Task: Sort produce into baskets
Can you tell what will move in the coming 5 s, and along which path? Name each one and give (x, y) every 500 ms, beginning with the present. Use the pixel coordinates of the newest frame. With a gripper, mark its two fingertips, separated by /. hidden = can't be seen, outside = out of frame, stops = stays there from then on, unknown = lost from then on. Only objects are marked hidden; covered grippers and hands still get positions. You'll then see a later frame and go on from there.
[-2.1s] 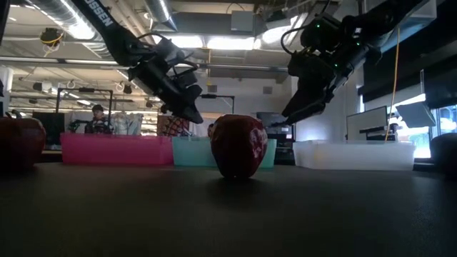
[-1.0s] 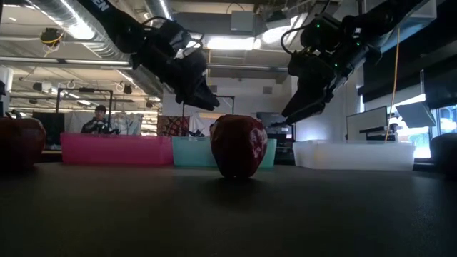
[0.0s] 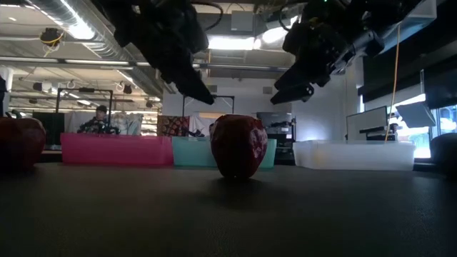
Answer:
dark red apple: (239, 146) (239, 146) (239, 146) (239, 146) (239, 146) (239, 146) (239, 146) (239, 146) (236, 143) (231, 135) (226, 127)
left gripper: (214, 101)/(210, 104) (224, 79)/(222, 90) (233, 57)/(235, 76) (243, 36)/(247, 61) (245, 44)/(247, 69) (247, 53)/(247, 76) (250, 71)/(246, 89) (254, 118)/(240, 122) (251, 129)/(236, 133) (245, 123)/(230, 127) (240, 117)/(225, 121)
right gripper: (274, 86)/(271, 102) (287, 85)/(281, 104) (300, 85)/(291, 106) (313, 85)/(301, 108) (309, 85)/(299, 108) (304, 85)/(297, 107) (301, 86)/(296, 107) stops

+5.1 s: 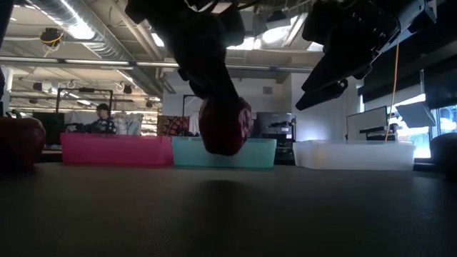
dark red apple: (225, 126) (213, 112) (201, 98) (190, 81) (174, 65) (150, 76) (150, 96) (155, 117) (157, 137) (154, 147) (149, 149)
left gripper: (239, 116)/(224, 120) (225, 103)/(210, 108) (212, 89)/(198, 95) (201, 71)/(186, 78) (182, 55)/(167, 63) (162, 68)/(143, 74) (163, 89)/(142, 91) (168, 109)/(146, 109) (171, 131)/(149, 129) (171, 137)/(149, 135) (171, 137)/(149, 135)
right gripper: (302, 89)/(296, 108) (303, 90)/(297, 109) (304, 91)/(298, 110) (306, 93)/(299, 111) (306, 93)/(299, 111) (304, 93)/(299, 111) (297, 92)/(294, 106) (289, 92)/(289, 103) (283, 99)/(289, 107) stops

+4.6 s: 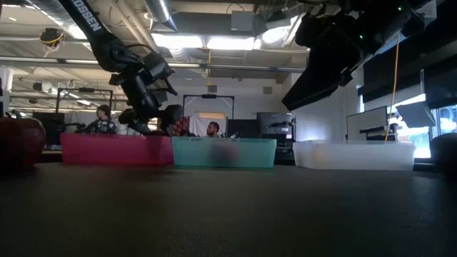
left gripper: (171, 137)/(149, 135) (171, 137)/(149, 135) (171, 137)/(149, 135) (176, 114)/(153, 117) (186, 83)/(167, 93) (185, 71)/(172, 90) (168, 72)/(160, 94) (109, 84)/(109, 90) (50, 96)/(57, 93) (10, 126)/(21, 116) (1, 147)/(14, 138)

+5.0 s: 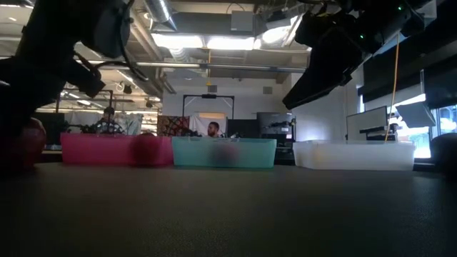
red apple: (16, 144) (19, 139) (22, 133) (48, 117) (85, 100) (96, 101) (102, 105) (107, 110) (98, 128) (91, 142) (89, 147)
left gripper: (1, 147)/(14, 138) (4, 143)/(19, 135) (7, 139)/(24, 131) (40, 120)/(54, 113) (80, 100)/(92, 97) (91, 99)/(104, 98) (95, 103)/(110, 103) (99, 107)/(116, 109) (92, 125)/(109, 126) (85, 137)/(104, 138) (82, 140)/(104, 141)

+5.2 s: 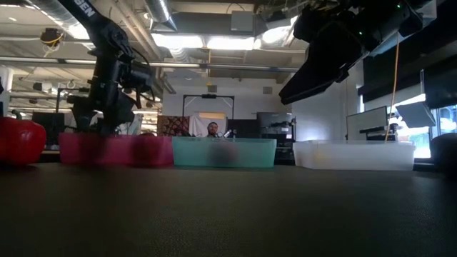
left gripper: (81, 140)/(104, 141) (99, 113)/(117, 115) (98, 97)/(112, 97) (63, 96)/(76, 98) (31, 102)/(41, 107) (19, 107)/(27, 114) (19, 111)/(25, 115) (20, 114)/(25, 115) (11, 117)/(17, 118) (6, 118)/(11, 120) (11, 116)/(16, 118)

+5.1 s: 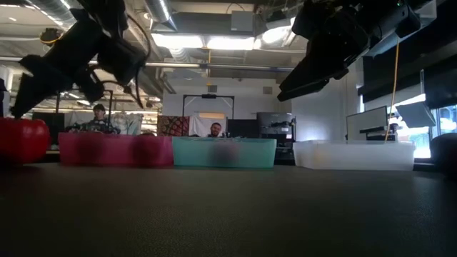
red bell pepper: (20, 141) (96, 109) (148, 117) (194, 129) (199, 145) (201, 145) (205, 142) (209, 139) (213, 108) (214, 92) (205, 94)
left gripper: (12, 116)/(17, 118) (84, 89)/(88, 89) (132, 101)/(136, 100) (173, 117)/(177, 115) (176, 131)/(181, 130) (178, 130)/(183, 129) (188, 123)/(193, 121) (199, 115)/(204, 113) (203, 89)/(208, 87) (205, 79)/(209, 77) (198, 81)/(201, 79)
right gripper: (280, 87)/(278, 99) (278, 90)/(278, 99) (259, 96)/(261, 104) (239, 104)/(245, 111) (229, 123)/(233, 126) (225, 119)/(228, 122) (225, 135)/(228, 138) (226, 152)/(228, 154) stops

